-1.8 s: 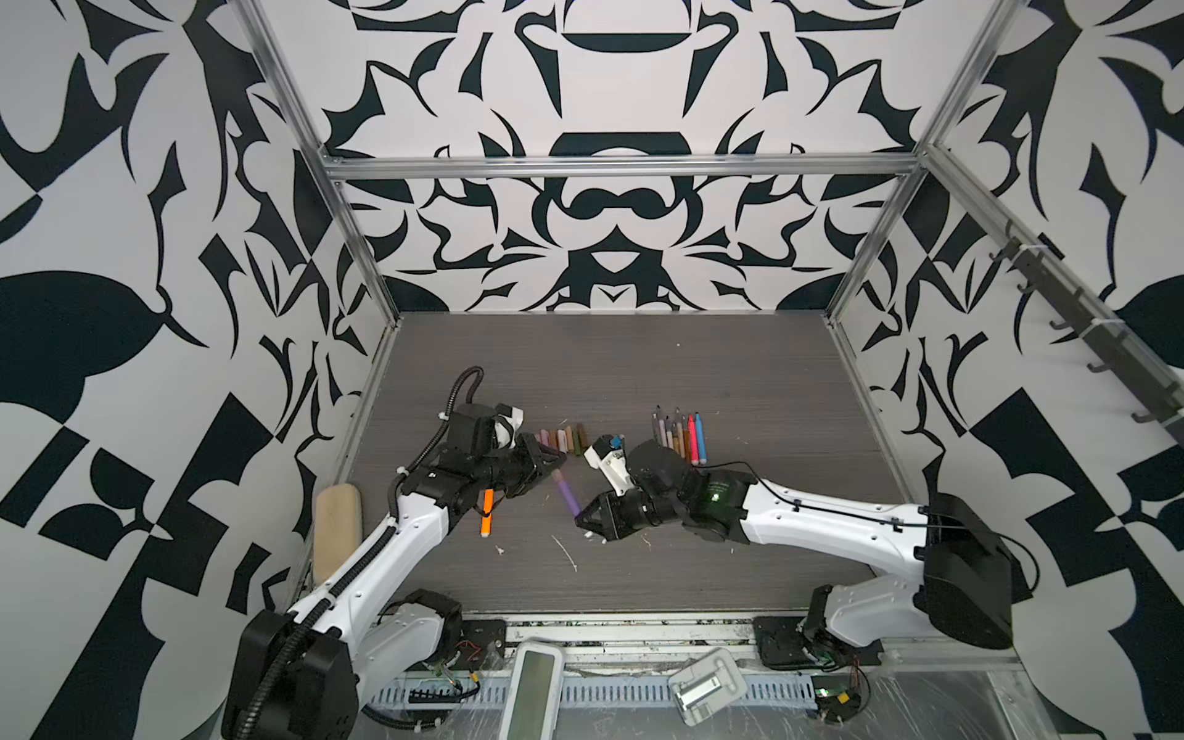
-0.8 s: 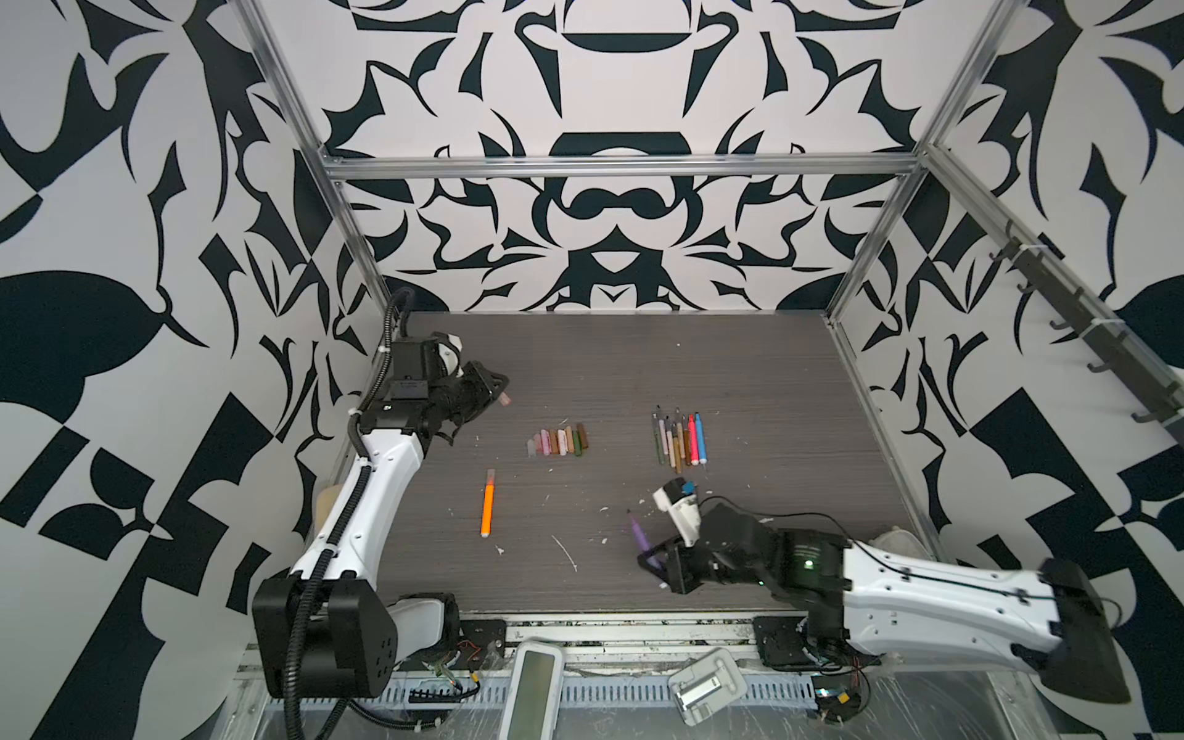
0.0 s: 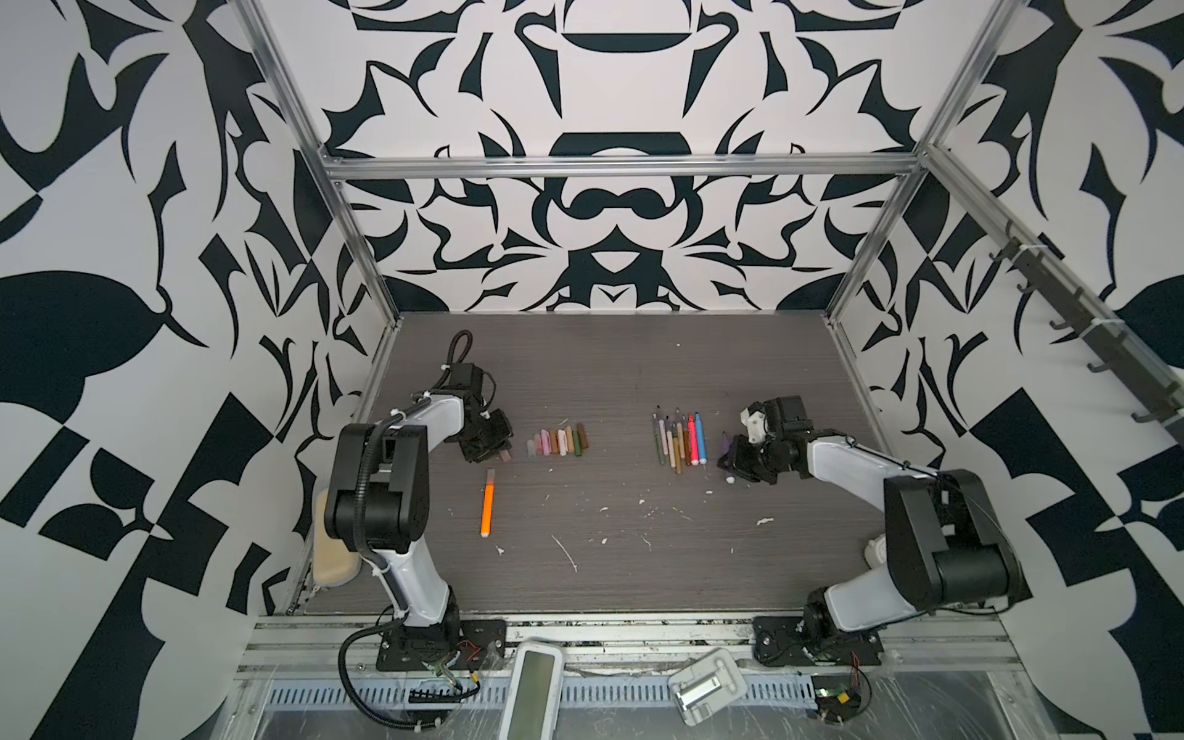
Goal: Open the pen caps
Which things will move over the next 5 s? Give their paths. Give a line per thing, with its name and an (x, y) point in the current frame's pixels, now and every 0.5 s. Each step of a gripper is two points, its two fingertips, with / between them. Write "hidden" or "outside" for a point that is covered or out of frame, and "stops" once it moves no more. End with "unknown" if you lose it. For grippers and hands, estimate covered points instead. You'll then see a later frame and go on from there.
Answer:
purple marker: (729, 455) (714, 442) stops
orange marker: (487, 505) (487, 505) (487, 505) (487, 505) hidden hidden hidden hidden (637, 514) (643, 498) (622, 497)
translucent orange cap: (490, 477) (490, 477) (490, 477) (490, 477) hidden hidden hidden hidden (626, 478) (635, 465) (613, 466)
robot's left gripper: (505, 448)/(509, 445) (515, 441)/(523, 436) (516, 441)/(525, 434) (475, 413)/(489, 402) (438, 409)/(455, 398) (446, 430)/(465, 419) (451, 435)/(471, 424) (485, 455)/(501, 442) (557, 473)/(575, 462) (590, 464)/(611, 453) (609, 458)/(624, 451)
robot's right gripper: (720, 464)/(724, 466) (706, 447)/(714, 451) (699, 436)/(716, 446) (672, 454)/(694, 455) (498, 534)/(521, 527) (470, 521)/(491, 516) (494, 523)/(500, 521) (592, 552)/(598, 550) (644, 533)/(649, 531) (643, 518)/(648, 517) (620, 514)/(625, 513)

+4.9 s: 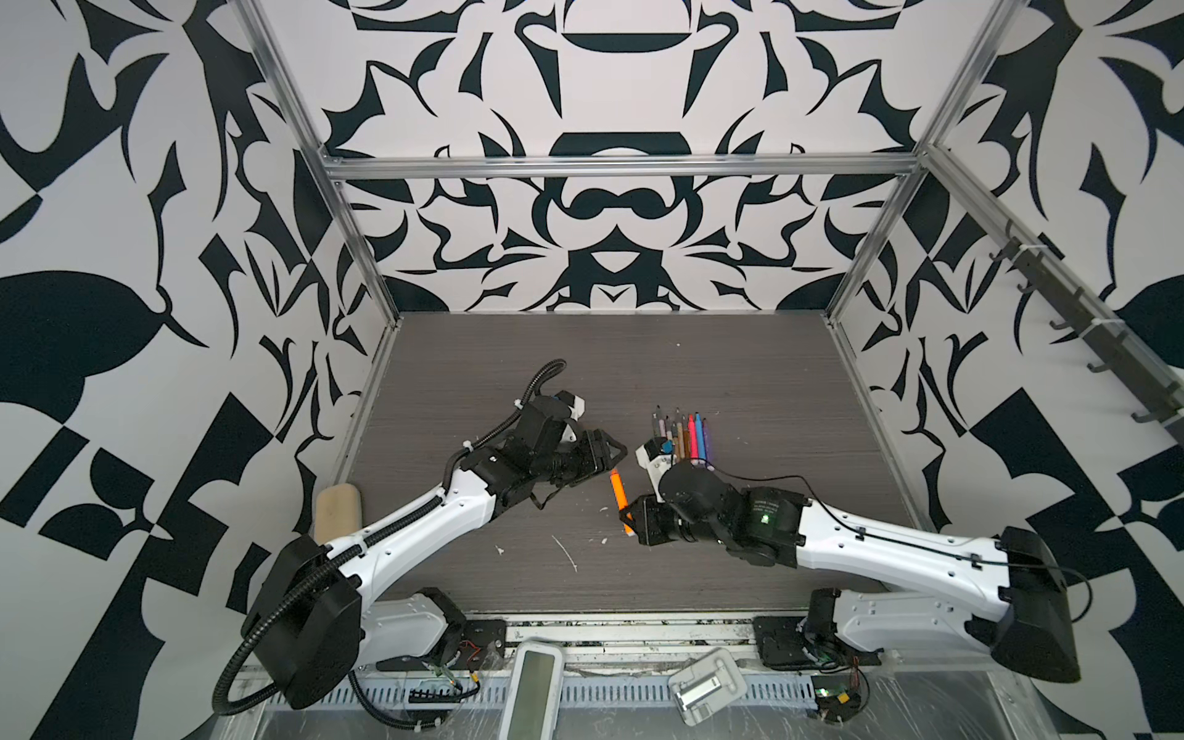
orange marker: (622, 498) (623, 495) (623, 494) (623, 496) (608, 489) (650, 512) (682, 528) (688, 532) (689, 530) (710, 490) (725, 461)
translucent orange cap: (612, 466) (614, 464) (614, 462) (613, 464) (600, 452) (539, 445) (510, 445) stops
robot's left gripper: (605, 461)/(626, 451) (618, 454)/(622, 451) (622, 453)/(626, 451) (619, 456)/(624, 453) (605, 443)/(610, 440) (529, 413)/(534, 410) (500, 447)/(506, 444) (514, 441)/(520, 436) (512, 442)/(525, 432) (503, 429)/(520, 416) (504, 416)/(524, 404)
robot's right gripper: (622, 514)/(627, 514) (620, 514)/(625, 513) (624, 509)/(629, 508) (618, 496)/(632, 494) (602, 491)/(606, 491) (639, 531)/(643, 531) (680, 529)/(685, 529) (681, 528)/(685, 527) (679, 529)/(683, 529) (705, 478)/(709, 479) (723, 457)/(728, 458)

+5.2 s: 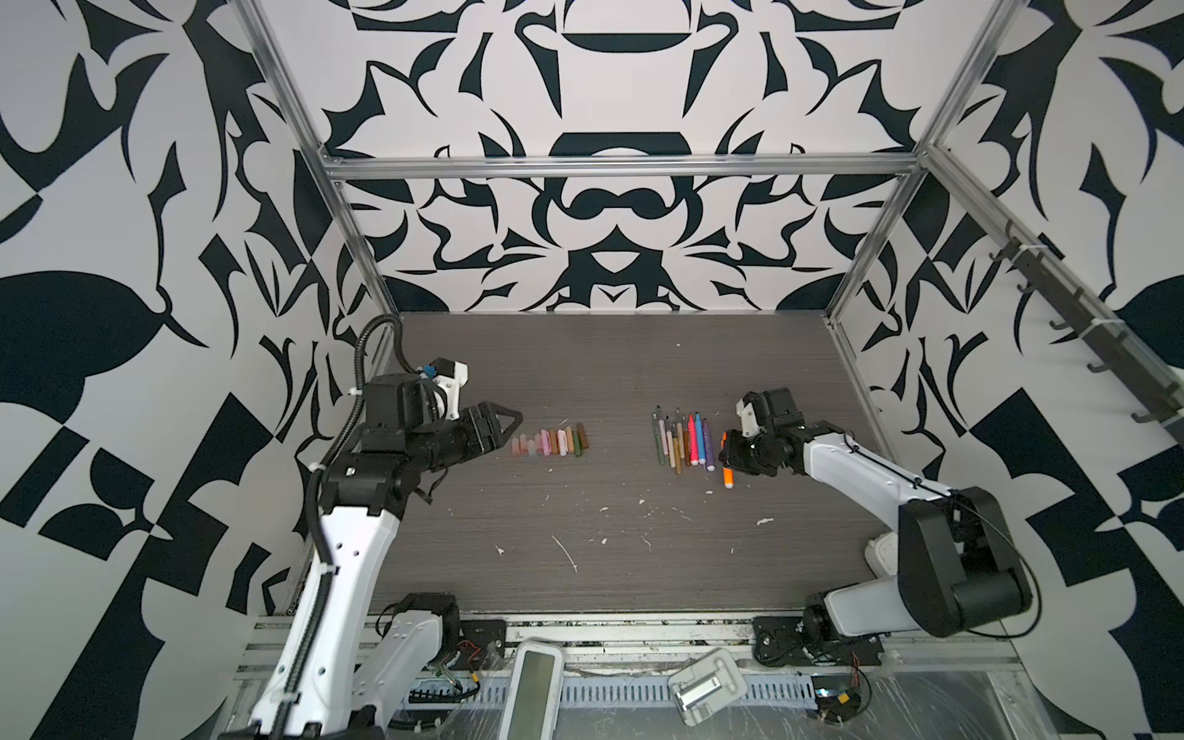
robot's left gripper: (498, 427)/(521, 417) (482, 468)/(509, 460) (474, 465)/(501, 455) stops
robot's right gripper: (721, 457)/(725, 458) (717, 444)/(721, 445) (719, 438)/(723, 439) (710, 436)/(727, 442) (699, 431)/(727, 442) (700, 436)/(733, 446) (716, 444)/(726, 447) (721, 446)/(728, 448) (718, 445)/(724, 447) stops

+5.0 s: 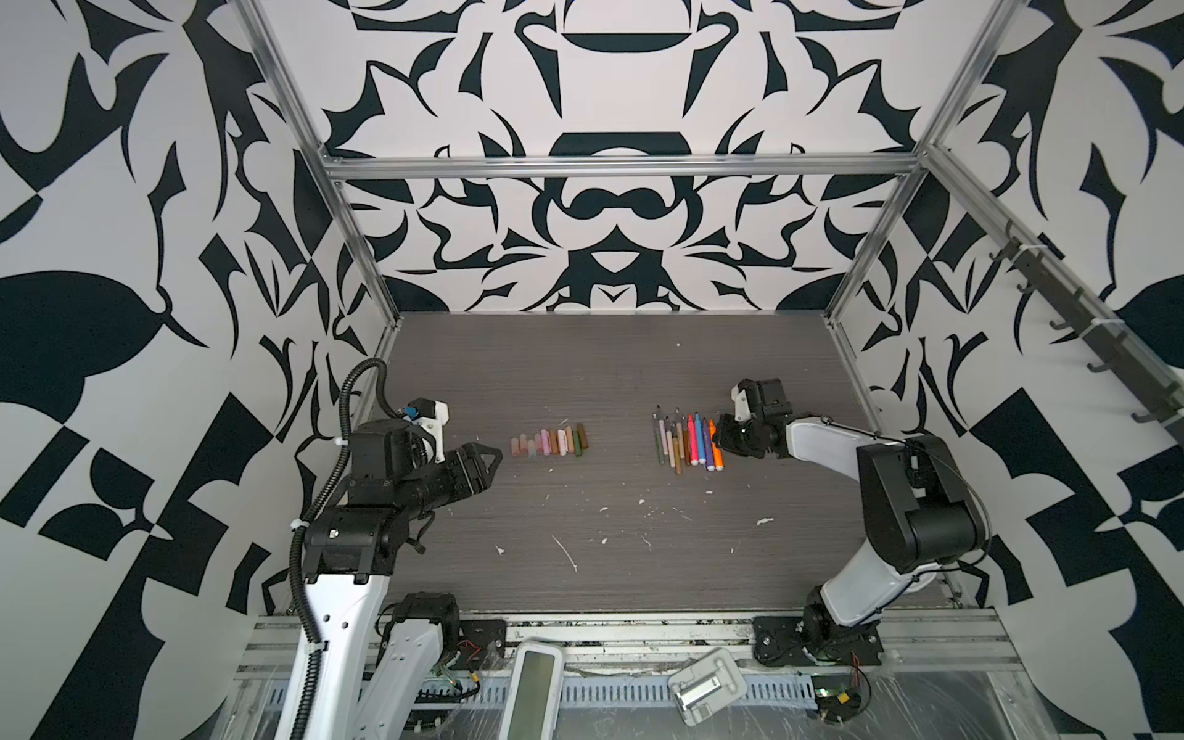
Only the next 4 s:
robot's left gripper: (474, 464)/(501, 454) (474, 464)/(501, 454) (474, 464)/(500, 454) (473, 464)/(500, 453) (473, 464)/(499, 453) (473, 464)/(499, 453) (473, 464)/(499, 453) (471, 441)/(511, 425) (430, 441)/(475, 424)
robot's right gripper: (712, 438)/(717, 440) (714, 438)/(717, 439) (713, 443)/(720, 446) (719, 444)/(724, 446) (718, 445)/(722, 447) (715, 444)/(722, 447) (712, 442)/(719, 444) (746, 426)/(772, 434) (743, 455)/(789, 453)

